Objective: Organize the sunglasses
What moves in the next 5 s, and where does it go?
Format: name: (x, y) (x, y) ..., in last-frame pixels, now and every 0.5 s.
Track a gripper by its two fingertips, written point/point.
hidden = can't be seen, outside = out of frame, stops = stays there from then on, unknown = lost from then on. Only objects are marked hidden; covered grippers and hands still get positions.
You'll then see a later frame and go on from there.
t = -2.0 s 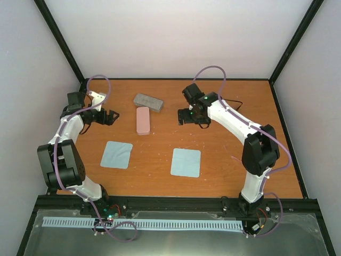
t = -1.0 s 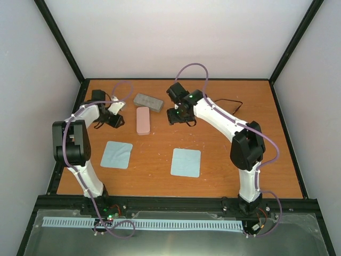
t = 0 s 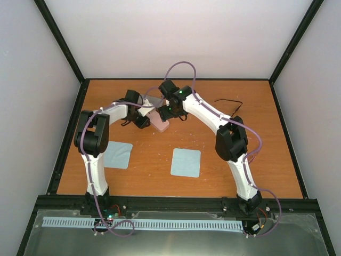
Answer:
pink glasses case: (157, 119) (156, 119) (156, 119) (156, 118) (156, 118) (156, 119) (158, 126) (158, 127) (159, 126) (166, 122) (170, 122)
robot's left gripper: (145, 121)/(149, 125) (125, 113)/(135, 119) (118, 117)/(127, 122) (118, 118)/(127, 123) (121, 116)/(130, 121) (139, 118)/(147, 123) (140, 118)/(148, 122) (141, 120)/(149, 124) (140, 121)/(148, 125) (132, 114)/(144, 121) (131, 115)/(143, 122)
robot's right gripper: (163, 118)/(178, 114) (159, 124)/(172, 114) (155, 126)/(167, 116) (158, 127)/(167, 120) (157, 128)/(166, 122) (157, 127)/(167, 122) (157, 131)/(166, 130) (159, 130)/(166, 131) (162, 123)/(168, 126) (172, 117)/(177, 122) (175, 120)/(179, 124)

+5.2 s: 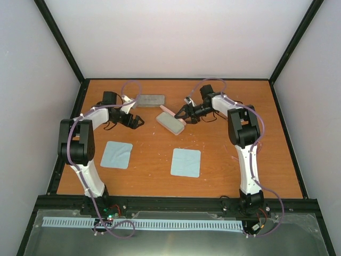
pink glasses case: (172, 121) (172, 120) (173, 120) (174, 117) (175, 114) (176, 121) (177, 126) stops
robot's left gripper: (132, 117)/(144, 123) (132, 116)/(144, 122) (134, 116)/(145, 122) (134, 118)/(145, 124) (134, 117)/(145, 124) (135, 118)/(145, 126) (135, 118)/(145, 126) (135, 118)/(145, 125) (139, 117)/(148, 125) (160, 126)/(166, 135) (162, 132)/(168, 142)
robot's right gripper: (176, 118)/(181, 122) (176, 119)/(182, 123) (178, 123)/(184, 125) (180, 125)/(182, 125) (186, 116)/(187, 115) (187, 119)/(188, 117) (187, 121)/(187, 118) (185, 120)/(186, 113) (187, 119)/(192, 109) (201, 128)/(207, 127) (198, 150)/(205, 149)

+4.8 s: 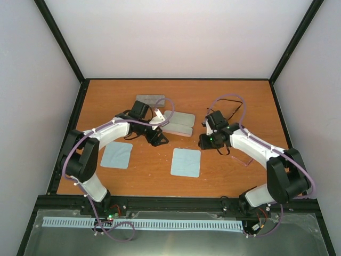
robot's left gripper: (162, 132)/(168, 142) (161, 132)/(168, 141) (161, 132)/(168, 141) (164, 139)/(169, 146) (171, 141)/(175, 148) (173, 145)/(176, 151) (174, 146)/(176, 150) (175, 150)/(175, 150) (174, 149)/(174, 149) (175, 144)/(175, 144) (173, 150)/(173, 150)
robot's right gripper: (199, 145)/(207, 144) (196, 155)/(203, 155) (197, 153)/(198, 153) (198, 154)/(198, 154) (197, 153)/(197, 153) (196, 151)/(197, 151) (196, 150)/(196, 150) (196, 150)/(196, 150) (196, 149)/(196, 149) (194, 145)/(194, 145) (195, 150)/(195, 150)

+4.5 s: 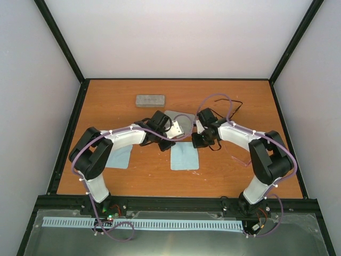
light blue cleaning cloth: (184, 156) (184, 160) (184, 163) stops
robot's left gripper: (175, 144)/(175, 144) (173, 150)/(173, 150) (174, 159)/(174, 159) (171, 163)/(172, 163) (170, 165)/(170, 169) (169, 153)/(172, 164) (169, 151)/(172, 159) (169, 152)/(173, 159) (169, 155)/(172, 161) (172, 158)/(172, 158) (172, 154)/(172, 154)
robot's right gripper: (194, 145)/(194, 145) (195, 151)/(195, 151) (196, 159)/(196, 159) (193, 163)/(198, 162) (194, 158)/(201, 157) (192, 153)/(201, 153) (193, 157)/(201, 157) (194, 157)/(196, 157) stops

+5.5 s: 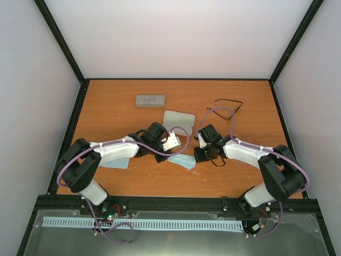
light blue cleaning cloth: (182, 161) (181, 153) (175, 137) (176, 133) (176, 131) (177, 130) stops
robot's left gripper: (172, 153)/(172, 153) (171, 148)/(171, 148) (168, 133)/(168, 133) (166, 125)/(166, 125) (167, 126)/(167, 126) (167, 125)/(167, 125) (168, 125)/(168, 125) (167, 123)/(167, 123) (163, 121)/(168, 129) (159, 118)/(168, 130) (158, 115)/(168, 128)
robot's right gripper: (196, 157)/(196, 157) (194, 148)/(194, 147) (189, 136)/(189, 136) (187, 127)/(187, 127) (187, 126)/(187, 126) (188, 127)/(188, 127) (188, 125)/(189, 125) (189, 126)/(189, 126) (185, 127)/(190, 126) (191, 121)/(199, 121) (236, 137)/(246, 141)

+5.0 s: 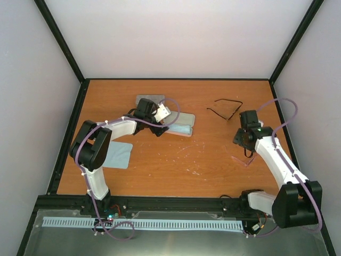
pink translucent sunglasses: (247, 151) (247, 151) (247, 151) (247, 148) (247, 143) (246, 137) (233, 131) (216, 125) (204, 119) (204, 114) (203, 107)
robot's left gripper: (158, 115)/(168, 128) (158, 114)/(168, 127) (158, 107)/(169, 121) (158, 106)/(169, 119) (158, 105)/(170, 118) (168, 101)/(172, 106) (184, 91)/(187, 95) (197, 99)/(199, 103) (199, 106)/(202, 109) (190, 104)/(195, 109) (179, 126)/(180, 126)
robot's right gripper: (240, 139)/(250, 144) (250, 152)/(260, 159) (250, 155)/(258, 162) (251, 156)/(258, 162) (254, 158)/(255, 159) (252, 147)/(252, 147) (226, 139)/(226, 139) (206, 132)/(206, 132) (201, 119)/(201, 120) (201, 116)/(201, 116) (201, 109)/(201, 109)

